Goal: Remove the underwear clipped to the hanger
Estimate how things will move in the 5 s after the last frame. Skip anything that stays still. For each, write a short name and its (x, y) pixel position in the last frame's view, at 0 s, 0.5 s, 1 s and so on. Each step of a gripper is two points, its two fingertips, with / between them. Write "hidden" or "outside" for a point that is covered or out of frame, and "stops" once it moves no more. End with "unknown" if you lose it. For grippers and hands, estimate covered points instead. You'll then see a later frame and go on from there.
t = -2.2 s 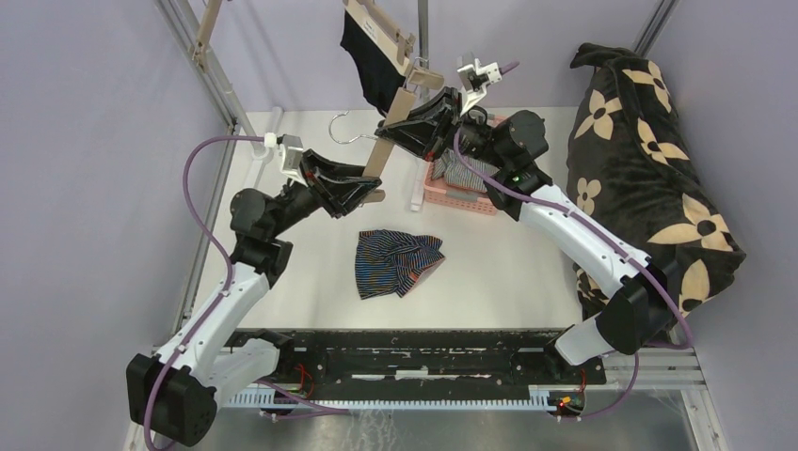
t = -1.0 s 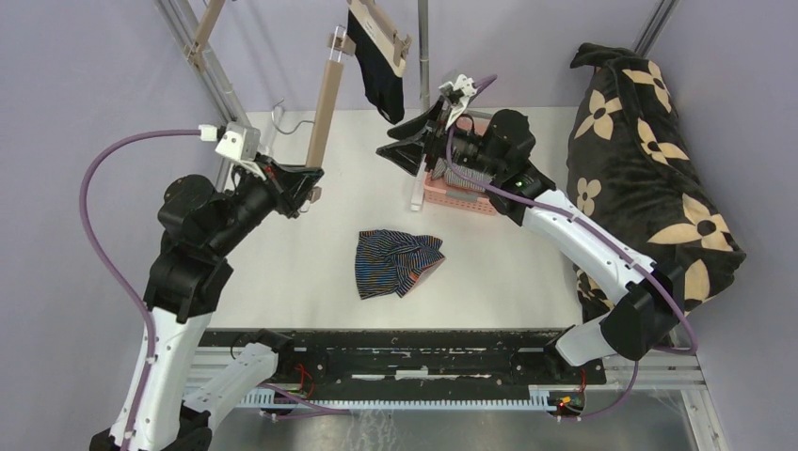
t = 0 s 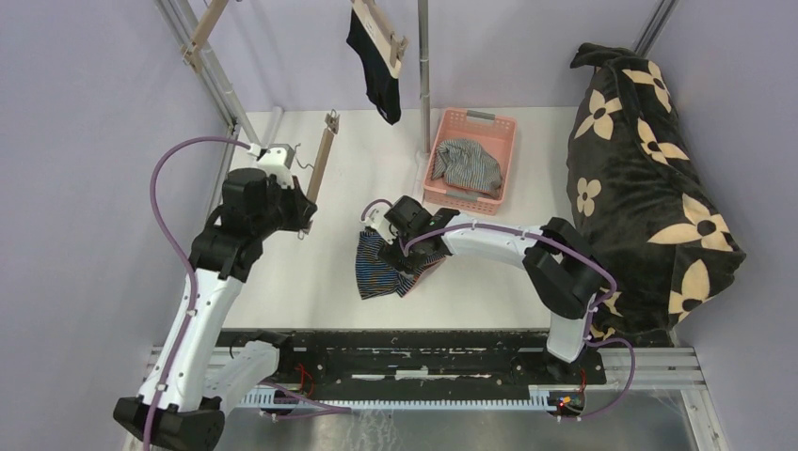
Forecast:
navy striped underwear: (395, 262) (395, 260) (432, 193) (492, 122) (475, 140) (469, 148) (448, 146) (449, 154) (460, 138) (468, 139) (468, 155)
wooden clip hanger: (318, 173) (309, 110) (301, 52) (287, 22) (276, 8) (271, 5) (269, 4) (265, 4) (263, 2) stops
robot's left gripper: (311, 206)/(311, 206) (301, 148)/(301, 148) (296, 89)/(296, 89) (284, 57)/(284, 57) (277, 39)/(277, 39) (273, 36)/(273, 36) (272, 34)/(273, 34) (268, 34)/(268, 34) (268, 31)/(268, 31) (267, 32)/(267, 32) (260, 36)/(268, 35)
robot's right gripper: (403, 273)/(416, 251) (407, 258)/(407, 258) (450, 152)/(450, 152) (503, 79)/(503, 79) (480, 120)/(480, 120) (469, 130)/(469, 130) (464, 108)/(464, 108) (469, 128)/(469, 128) (481, 100)/(481, 100) (482, 106)/(482, 106) (475, 132)/(475, 132)

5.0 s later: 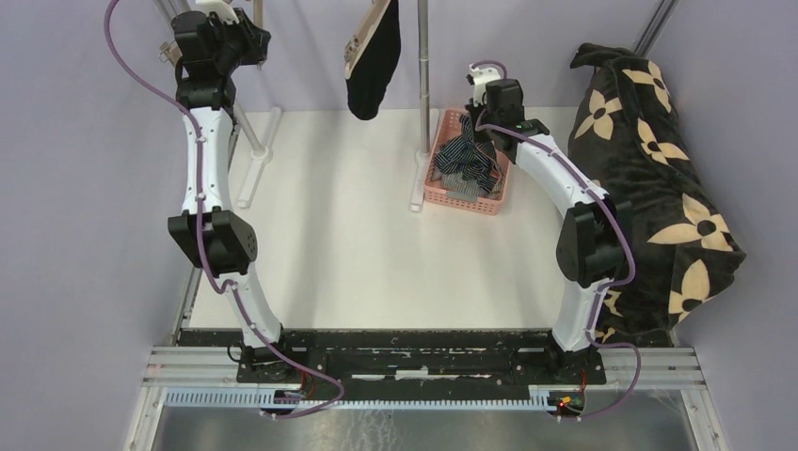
black underwear with beige waistband: (373, 59) (369, 65) (371, 60) (369, 62) (370, 59) (371, 60) (373, 55) (384, 48) (392, 40) (393, 36) (384, 34)
robot's left gripper: (261, 34)/(269, 34) (253, 35)/(267, 34) (241, 37)/(261, 35) (238, 10)/(250, 11) outside outside/(339, 2) (339, 11)/(350, 14) (347, 22)/(356, 24) (359, 23)/(363, 25) (364, 20)/(366, 21) (356, 18)/(358, 19)
robot's right gripper: (475, 128)/(475, 128) (473, 147)/(473, 147) (465, 151)/(486, 146) (478, 114)/(502, 109) (481, 121)/(505, 115) (479, 125)/(503, 119) (477, 128)/(501, 121) stops

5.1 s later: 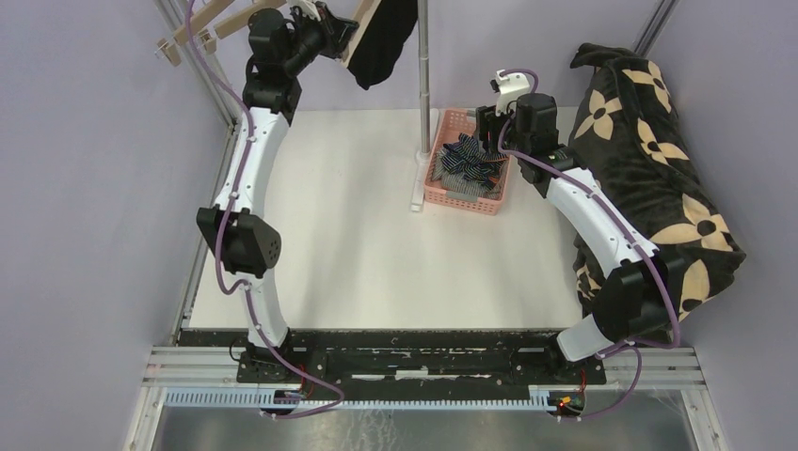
black underwear with beige waistband: (383, 34) (363, 41) (342, 124) (365, 193) (396, 207) (399, 201) (391, 206) (344, 241) (378, 236) (378, 236) (395, 230)
wooden clip hanger: (369, 4) (346, 9) (341, 95) (361, 165) (386, 173) (387, 168) (388, 166) (391, 162) (398, 144) (406, 128) (407, 124)
robot's left gripper: (353, 21)/(355, 22) (331, 27)/(334, 28) (328, 111)/(330, 112) (334, 182)/(336, 183) (351, 189)/(351, 191) (350, 186)/(350, 187) (350, 184)/(351, 186) (351, 184)/(351, 185) (354, 167)/(355, 169) (382, 163)/(383, 164) (384, 160)/(384, 161)
robot's right gripper: (475, 133)/(499, 126) (474, 134)/(497, 126) (469, 136)/(494, 128) (441, 143)/(465, 123) (444, 166)/(454, 136) (434, 144)/(435, 142) (432, 147)/(434, 127) (429, 145)/(434, 122) (422, 145)/(430, 121) (403, 137)/(407, 106) (400, 121)/(407, 91)

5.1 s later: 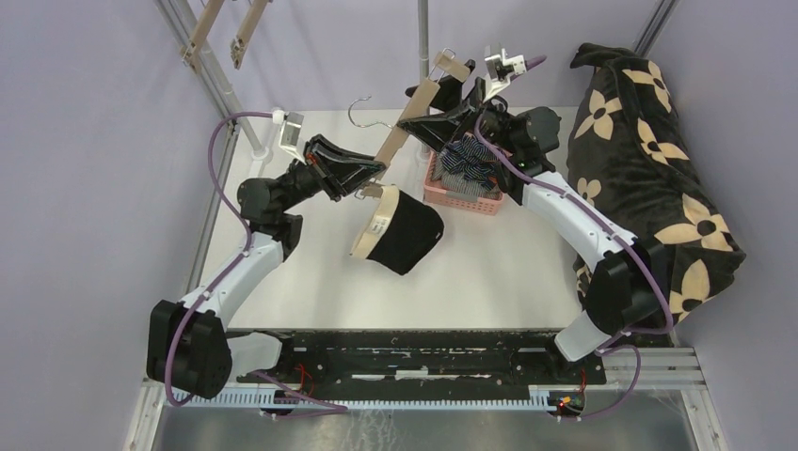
black underwear with beige waistband: (398, 229) (395, 230) (400, 222) (411, 219) (414, 217) (408, 220) (409, 247) stops
wooden clip hanger: (407, 123) (407, 121) (405, 121) (407, 121) (409, 118) (410, 118) (414, 116) (414, 118) (414, 118) (416, 118) (412, 104)
robot's left gripper: (384, 160)/(384, 162) (388, 157)/(388, 159) (389, 157)/(390, 160) (387, 159)/(389, 165) (385, 165)/(395, 182) (390, 170)/(391, 171) (389, 163)/(394, 171) (394, 143)/(398, 153) (399, 146)/(400, 155) (407, 158)/(407, 158) (404, 149)/(404, 149)
robot's right gripper: (400, 120)/(406, 91) (394, 104)/(395, 100) (394, 106)/(395, 104) (395, 107)/(396, 105) (399, 104)/(400, 102) (399, 104)/(400, 101) (401, 102)/(403, 99) (403, 103)/(404, 100) (403, 103)/(404, 100) (402, 104)/(403, 102) (396, 121)/(407, 97)

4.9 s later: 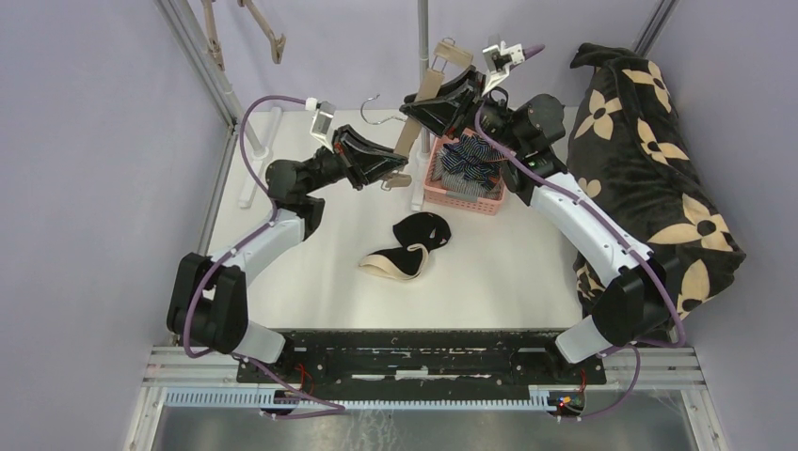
black underwear with beige waistband: (409, 247) (409, 247) (409, 247) (408, 249) (405, 249) (402, 221) (429, 167) (456, 134) (462, 131) (463, 133) (459, 139)
wooden clip hanger: (418, 115) (393, 91) (348, 122) (338, 101) (343, 67) (339, 38) (334, 17) (329, 6) (320, 2) (315, 1) (309, 2)
robot's left gripper: (407, 156)/(407, 156) (380, 126)/(380, 126) (335, 159)/(336, 159) (331, 134)/(332, 134) (338, 101)/(338, 101) (333, 63)/(333, 63) (331, 55)/(332, 55) (331, 29)/(331, 29) (322, 25)/(323, 25) (319, 21)/(324, 20) (318, 35)/(330, 31)
robot's right gripper: (401, 106)/(405, 98) (400, 137)/(411, 106) (389, 234)/(405, 202) (412, 271)/(428, 242) (418, 274)/(420, 271) (418, 238)/(418, 238) (463, 155)/(463, 155) (484, 128)/(484, 128) (493, 115)/(493, 115) (484, 128)/(484, 128) (478, 136)/(478, 136)

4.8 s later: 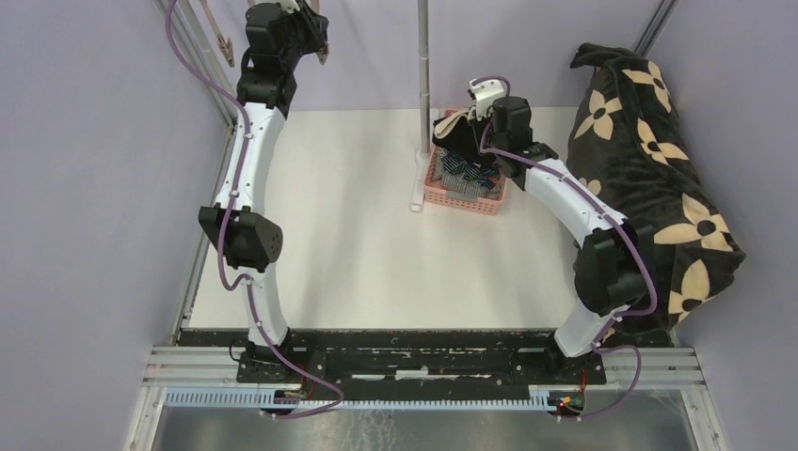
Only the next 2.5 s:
black underwear with beige waistband: (460, 136) (458, 142) (459, 149) (462, 167) (467, 169) (466, 173)
robot's left gripper: (318, 22)/(326, 20) (310, 43)/(326, 39) (303, 58)/(325, 53) (295, 73)/(323, 69) (285, 99)/(315, 99) (273, 146)/(305, 145)
robot's right gripper: (481, 132)/(481, 132) (479, 142)/(479, 142) (483, 157)/(483, 157) (477, 185)/(490, 183) (484, 147)/(506, 142) (505, 148)/(529, 144)

